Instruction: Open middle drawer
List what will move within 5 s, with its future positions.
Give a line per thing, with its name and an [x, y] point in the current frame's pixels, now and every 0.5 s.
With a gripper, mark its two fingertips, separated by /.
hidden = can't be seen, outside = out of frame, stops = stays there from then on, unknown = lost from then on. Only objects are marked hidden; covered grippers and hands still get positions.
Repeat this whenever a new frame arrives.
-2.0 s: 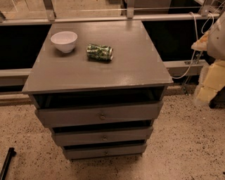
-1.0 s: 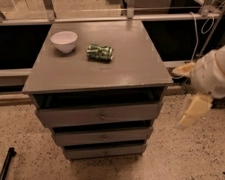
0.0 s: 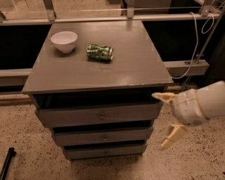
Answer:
robot gripper: [152, 95]/[160, 149] [145, 105]/[152, 157] [137, 115]/[144, 164] [137, 121]/[149, 167] [140, 126]/[160, 169] [138, 128]/[155, 170] [131, 133]/[147, 171] [129, 129]/[142, 166] [126, 125]/[138, 160] [125, 123]/[134, 155] [127, 122]/[133, 153]

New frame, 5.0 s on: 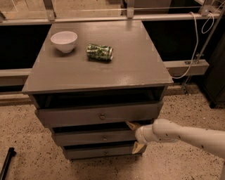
gray wooden drawer: [103, 134] [103, 134] [103, 134] [103, 136] [103, 137] [103, 137] [103, 137] [103, 137] [103, 137] [103, 138] [103, 141]
robot gripper: [127, 122]/[133, 153] [126, 122]/[132, 153] [125, 125]/[128, 147] [125, 135]/[127, 150] [123, 143]/[128, 161] [124, 139]/[135, 171] [125, 131]/[137, 167] [126, 127]/[135, 161] [128, 128]/[135, 158] [127, 133]/[131, 151] [127, 141]/[129, 147]

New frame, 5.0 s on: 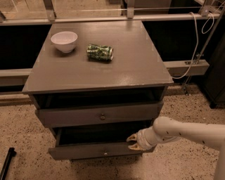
gray wooden drawer: [103, 141] [103, 143] [103, 143] [103, 143] [103, 143] [103, 144] [103, 144] [104, 150] [104, 151] stops
robot gripper: [127, 141]/[129, 147] [127, 143]/[129, 149] [127, 144]/[129, 150] [127, 140]/[131, 154] [126, 129]/[138, 164] [127, 136]/[135, 164] [127, 143]/[133, 164] [130, 155]/[133, 163] [127, 151]/[129, 156] [123, 146]/[125, 150] [121, 147]/[122, 150]

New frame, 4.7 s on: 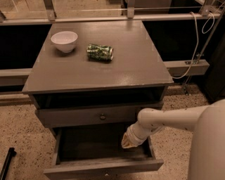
robot gripper: [122, 145]/[123, 147] [120, 149]/[121, 151] [118, 153]/[120, 155] [117, 157]/[119, 159] [117, 158]/[119, 160] [117, 159]/[119, 162] [118, 160]/[119, 162] [117, 158]/[119, 161] [115, 153]/[116, 156] [111, 155]/[113, 158] [104, 156]/[106, 159]

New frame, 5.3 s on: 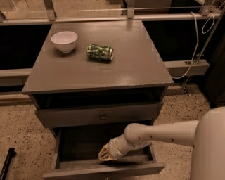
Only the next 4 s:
robot gripper: [99, 157]/[101, 160] [97, 156]/[99, 159] [96, 155]/[97, 157] [95, 158]/[97, 160] [97, 162]/[99, 165] [97, 163]/[98, 166] [96, 167]/[98, 169] [93, 165]/[95, 168] [93, 162]/[95, 165]

